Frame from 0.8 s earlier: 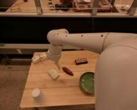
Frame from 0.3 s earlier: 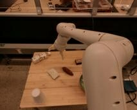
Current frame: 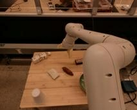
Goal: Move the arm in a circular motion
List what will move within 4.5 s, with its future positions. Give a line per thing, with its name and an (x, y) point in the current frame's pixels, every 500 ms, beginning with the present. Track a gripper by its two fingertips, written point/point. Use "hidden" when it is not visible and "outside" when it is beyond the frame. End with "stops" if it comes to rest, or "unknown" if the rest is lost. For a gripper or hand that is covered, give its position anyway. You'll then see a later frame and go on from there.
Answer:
robot's right gripper: (67, 57)/(57, 48) (78, 60)/(68, 51) (80, 71)/(68, 61) (74, 79)/(60, 69) (58, 71)/(43, 63) (55, 62)/(41, 53) (68, 59)/(58, 49) (79, 63)/(70, 52) (83, 70)/(72, 60) (83, 77)/(71, 67)

